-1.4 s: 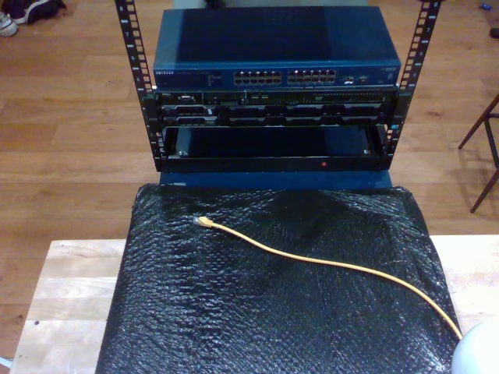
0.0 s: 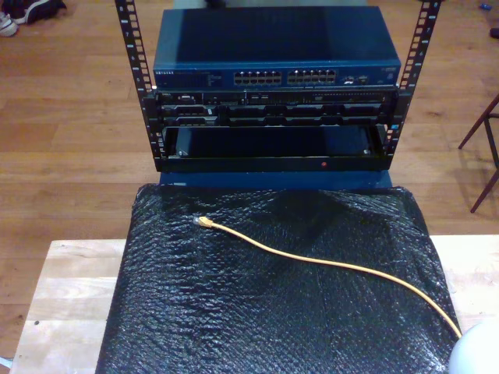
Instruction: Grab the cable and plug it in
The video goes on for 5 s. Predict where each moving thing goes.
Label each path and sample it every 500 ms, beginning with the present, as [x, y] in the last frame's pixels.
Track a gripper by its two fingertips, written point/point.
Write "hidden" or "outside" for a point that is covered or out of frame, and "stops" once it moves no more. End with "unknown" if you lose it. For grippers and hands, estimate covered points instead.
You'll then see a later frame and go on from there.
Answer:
robot's left gripper: outside outside outside outside outside outside [71, 362]/outside [80, 347]/outside [97, 334]/outside [92, 325]/outside [96, 329]/outside
robot's right gripper: outside outside outside outside outside outside outside outside outside [448, 239]/[452, 191] [423, 218]/[430, 173]

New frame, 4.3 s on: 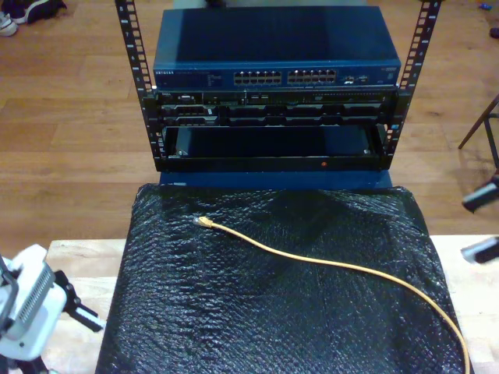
robot's left gripper: [96, 333]/outside [94, 328]/outside [93, 328]/outside [88, 319]/[65, 372] [91, 323]/outside [89, 322]/[69, 372] [85, 302]/[69, 348] stops
robot's right gripper: [483, 263]/[482, 212] [426, 218]/[432, 172] [404, 225]/[409, 180] [306, 220]/[312, 177] [266, 205]/[279, 167] [238, 214]/[251, 177] [220, 218]/[234, 181] [214, 234]/[229, 199] [214, 229]/[230, 196] [214, 236]/[233, 205] [213, 237]/[228, 214]

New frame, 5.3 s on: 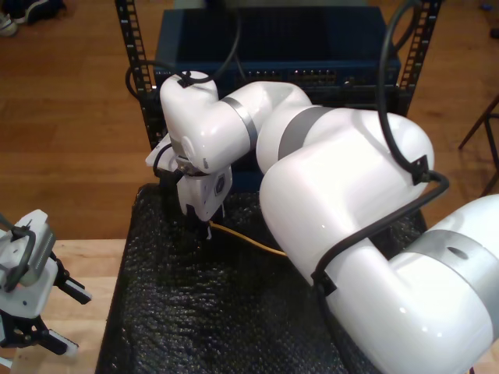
yellow ethernet cable: [343, 266] [343, 266] [343, 266] [343, 266] [343, 265] [344, 263] [348, 262] [372, 272] [392, 281] [395, 287] [388, 285]
robot's left gripper: [83, 302]/[69, 346] [83, 302]/[69, 346] [83, 302]/[69, 347] [83, 301]/[68, 346] [83, 301]/[68, 346] [83, 301]/[68, 346] [84, 302]/[69, 346] [91, 288]/[76, 333] [144, 254]/[130, 298] [217, 233]/[205, 274] [243, 218]/[235, 260]
robot's right gripper: [211, 231]/[224, 213] [214, 229]/[222, 216] [213, 225]/[220, 214] [213, 226]/[220, 215] [214, 220]/[217, 215] [215, 218]/[218, 213] [208, 208]/[209, 203] [248, 219]/[249, 213] [310, 236]/[310, 230] [314, 232]/[314, 226] [306, 230]/[306, 223]

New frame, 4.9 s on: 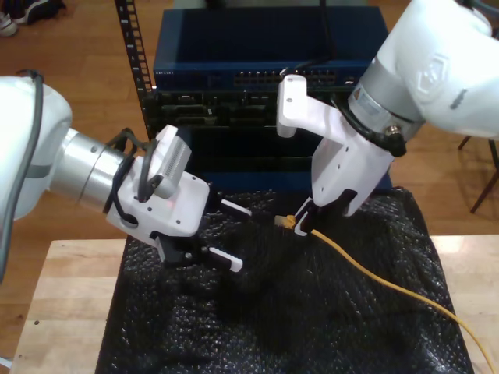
yellow ethernet cable: [390, 285] [384, 285] [380, 284] [379, 284] [378, 285] stops
robot's left gripper: [242, 220]/[233, 262] [254, 204]/[247, 244] [255, 210]/[251, 241] [256, 213]/[251, 240] [257, 211]/[253, 237] [258, 212]/[255, 233] [258, 216]/[256, 232] [260, 219]/[259, 229] [261, 223]/[261, 229] stops
robot's right gripper: [307, 227]/[307, 221] [298, 227]/[298, 221] [295, 226]/[295, 220] [293, 227]/[293, 221] [291, 229]/[291, 222] [288, 231]/[288, 225] [287, 230]/[287, 223] [288, 231]/[288, 225] [288, 230]/[288, 224] [295, 241]/[294, 206] [310, 238]/[298, 186]

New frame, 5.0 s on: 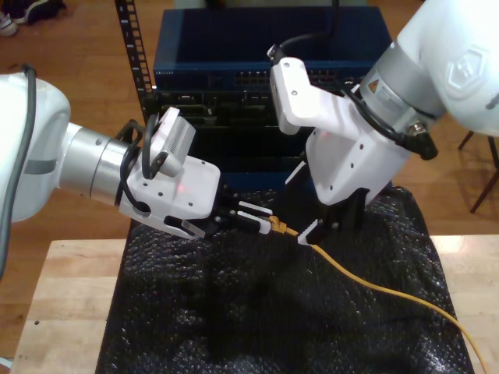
yellow ethernet cable: [376, 288] [363, 270] [363, 270] [363, 266] [364, 258] [365, 256] [365, 251] [363, 249] [361, 247] [358, 246] [361, 243]
robot's left gripper: [262, 220]/[261, 225] [238, 201]/[237, 205] [237, 202]/[237, 206] [236, 191]/[235, 195] [237, 193]/[235, 196] [237, 188]/[234, 191] [232, 183]/[228, 186] [215, 167]/[211, 169] [214, 169]/[210, 171] [215, 171]/[210, 173] [219, 173]/[214, 175]
robot's right gripper: [310, 238]/[298, 186] [324, 242]/[299, 184] [342, 231]/[321, 173] [345, 211]/[326, 148] [308, 209]/[287, 143] [289, 212]/[268, 148] [274, 204]/[253, 138] [265, 205]/[245, 137] [255, 195]/[237, 133] [249, 188]/[235, 140] [244, 178]/[236, 151]

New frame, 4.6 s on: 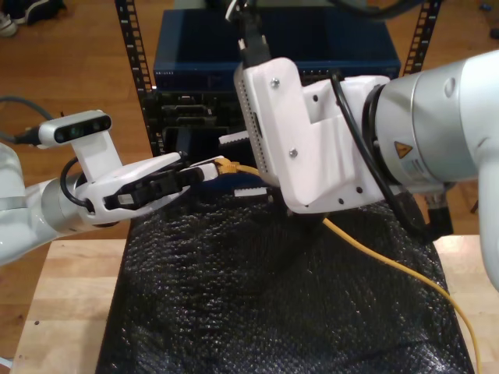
yellow ethernet cable: [358, 245] [362, 243] [367, 240] [371, 237] [373, 236] [374, 235] [377, 228] [386, 209] [402, 205] [422, 210] [443, 216]
robot's left gripper: [215, 171]/[210, 173] [219, 173]/[214, 175] [219, 174]/[214, 176] [220, 174]/[215, 176] [220, 174]/[215, 176] [220, 174]/[215, 176] [230, 167]/[187, 185] [225, 147]/[186, 167] [207, 143]/[184, 164] [186, 173]/[168, 204] [117, 231]/[91, 271]
robot's right gripper: [249, 187]/[236, 141] [244, 179]/[237, 151] [244, 177]/[237, 153] [243, 175]/[237, 155] [242, 173]/[237, 156] [240, 174]/[237, 164] [238, 175]/[235, 165] [262, 145]/[261, 136] [343, 139]/[344, 131] [388, 175]/[389, 169] [405, 218]/[406, 213]

